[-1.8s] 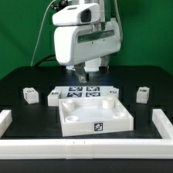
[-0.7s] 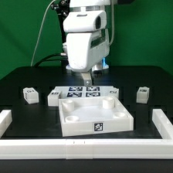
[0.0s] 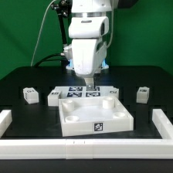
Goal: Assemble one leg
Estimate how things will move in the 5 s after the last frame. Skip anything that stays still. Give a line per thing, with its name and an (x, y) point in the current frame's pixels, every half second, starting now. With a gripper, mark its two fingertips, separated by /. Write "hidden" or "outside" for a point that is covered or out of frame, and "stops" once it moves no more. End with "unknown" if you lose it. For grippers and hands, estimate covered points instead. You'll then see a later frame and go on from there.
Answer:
white square tabletop: (94, 116) (94, 116) (94, 116) (94, 116) (94, 116) (95, 119) (95, 119) (97, 120) (107, 124) (125, 126) (124, 127)
gripper: (91, 89)/(96, 81) (95, 93)/(90, 85) (94, 96)/(88, 87) (91, 102)/(86, 93) (88, 110)/(84, 99) (86, 106)/(85, 104) (86, 105)/(86, 104) (86, 105)/(86, 104) (99, 109)/(99, 108) (118, 112)/(118, 110) (115, 113)/(114, 112)

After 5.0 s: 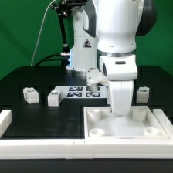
gripper: (115, 113)/(114, 112) (115, 115)/(113, 110) (116, 119)/(112, 106) (117, 111)/(114, 99) (115, 107)/(114, 95) (109, 104)/(120, 95) (108, 98)/(129, 93) (109, 97)/(133, 95) (124, 92)/(148, 91) (123, 91)/(146, 90) (125, 86)/(148, 87)

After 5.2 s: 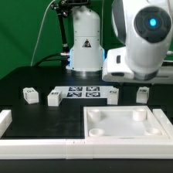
white table leg with tags: (143, 95) (143, 95) (143, 95) (143, 95) (141, 93) (138, 87) (141, 88) (142, 83) (143, 79) (142, 81) (144, 85)
gripper: (126, 84)/(148, 85) (129, 90)/(151, 91) (132, 93)/(153, 94) (136, 94)/(149, 94) (138, 94)/(147, 94) (133, 82)/(143, 82) (136, 87)/(146, 87) (134, 84)/(144, 83) (136, 78)/(148, 76) (135, 80)/(146, 78) (138, 83)/(150, 81)

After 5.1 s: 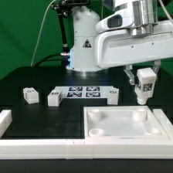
white table leg with tags: (145, 85) (149, 92) (152, 99) (151, 103) (152, 107) (156, 111) (157, 115) stops
gripper: (138, 83)/(150, 81) (142, 86)/(155, 84) (144, 98)/(158, 96) (142, 100)/(155, 98) (143, 105)/(156, 102) (147, 110)/(160, 108) (148, 113)/(162, 111) (142, 114)/(168, 110) (140, 114)/(170, 110) (141, 111)/(171, 106) (141, 109)/(171, 101)

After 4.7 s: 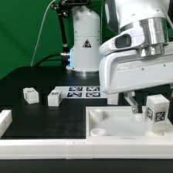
white table leg with tags: (157, 115) (157, 115) (157, 115) (156, 115) (154, 115) stops
gripper: (141, 113)/(171, 106) (141, 106)/(171, 97) (145, 107)/(170, 99) (150, 105)/(164, 101) (148, 103)/(164, 103) (148, 103)/(161, 106) (144, 102)/(165, 108) (137, 104)/(171, 106) (137, 108)/(171, 103) (142, 110)/(161, 104) (145, 108)/(161, 106)

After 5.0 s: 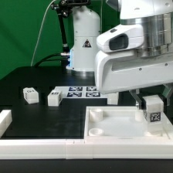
gripper: (145, 108)/(161, 106) (144, 107)/(159, 108) (146, 105)/(156, 109) (146, 104)/(157, 110) (138, 103)/(166, 110) (136, 105)/(170, 107) (135, 109)/(168, 104) (144, 108)/(159, 106) (145, 107)/(160, 108) (145, 106)/(157, 110) (144, 107)/(154, 111)

